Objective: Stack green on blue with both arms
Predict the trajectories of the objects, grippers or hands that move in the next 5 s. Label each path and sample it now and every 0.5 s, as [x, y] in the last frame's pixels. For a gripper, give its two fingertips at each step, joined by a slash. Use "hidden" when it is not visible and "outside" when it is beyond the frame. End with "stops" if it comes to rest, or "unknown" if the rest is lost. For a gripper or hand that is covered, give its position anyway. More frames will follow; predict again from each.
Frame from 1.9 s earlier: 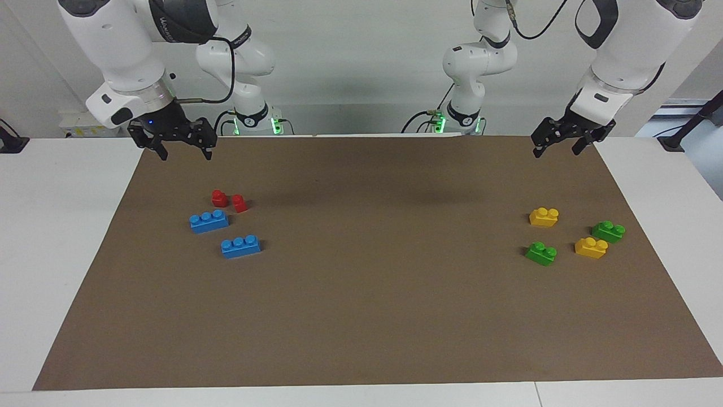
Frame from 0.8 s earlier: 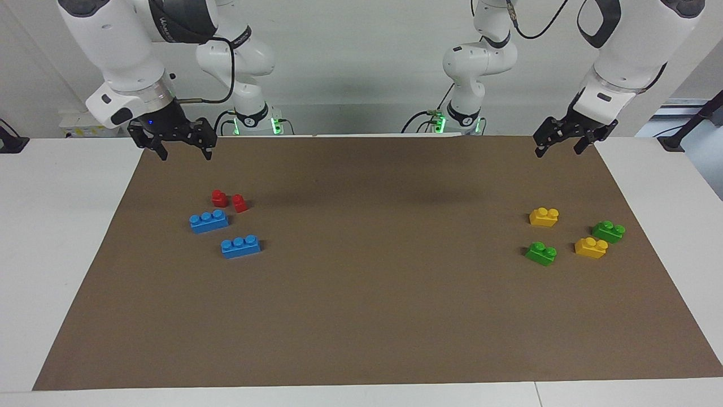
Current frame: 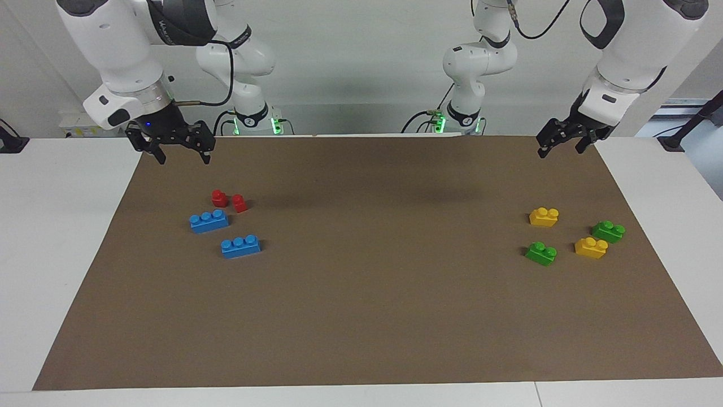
robot's left gripper: [544, 154]/[579, 149] [547, 160]/[577, 150] [557, 175]/[578, 158] [563, 193]/[577, 174] [564, 224]/[573, 202] [565, 241]/[570, 218] [558, 257]/[560, 233] [552, 264]/[555, 241] [546, 266]/[549, 242] stops
robot's right gripper: [165, 161]/[206, 161] [165, 181]/[205, 184] [176, 199]/[203, 213] [196, 205]/[208, 230] [206, 221]/[211, 248] [212, 230]/[214, 258] [215, 232]/[214, 260] [222, 237]/[220, 264] [228, 239]/[226, 266] stops

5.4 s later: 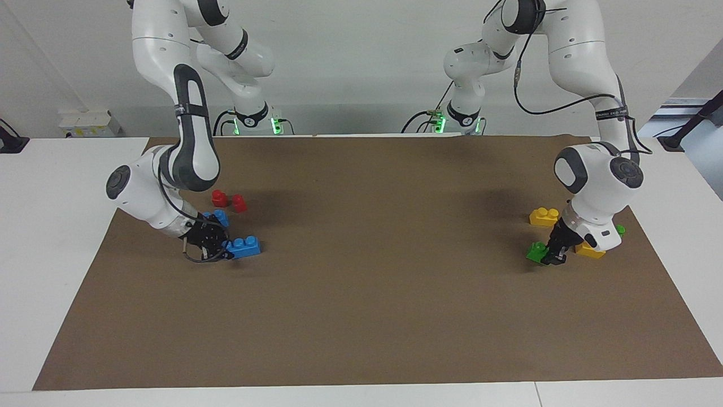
long blue brick: [242, 248] [243, 245] [284, 225] [325, 215] [357, 213] [373, 210] stops
green brick: [541, 253] [542, 254] [541, 240] [530, 223] [508, 207] [476, 197] [453, 192] [427, 194] [402, 196] [394, 197] [383, 200]
robot's left gripper: [547, 263]/[548, 253] [549, 263]/[550, 254] [551, 254]/[553, 245] [542, 232]/[542, 222] [515, 217]/[513, 206] [487, 206]/[485, 196] [451, 200]/[449, 191] [426, 200]/[424, 191] [408, 205]/[405, 197] [393, 206]/[391, 198] [389, 210]/[387, 202]
robot's right gripper: [232, 246]/[232, 258] [234, 242]/[235, 252] [263, 228]/[264, 239] [313, 213]/[314, 224] [348, 213]/[348, 223] [362, 210]/[362, 219] stops

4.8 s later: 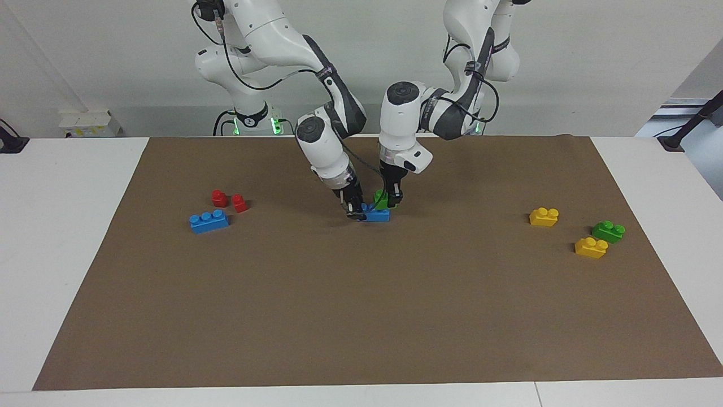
green brick: [385, 199] [380, 202] [378, 205] [377, 206] [373, 210] stops
robot's left gripper: [391, 209]/[388, 201] [385, 210]/[383, 202] [385, 212]/[383, 204] [386, 215]/[383, 201] [401, 219]/[395, 197] [426, 220]/[418, 197] [453, 219]/[446, 195] [477, 221]/[476, 195] [498, 219]/[509, 195] [527, 202]/[551, 186] [539, 177]/[574, 171]
robot's right gripper: [364, 211]/[364, 220] [364, 211]/[364, 220] [364, 211]/[364, 220] [363, 212]/[364, 220] [353, 212]/[352, 230] [342, 210]/[340, 235] [302, 209]/[307, 233] [242, 197]/[257, 216] [194, 169]/[224, 178] [163, 150]/[201, 153] [154, 151]/[194, 154]

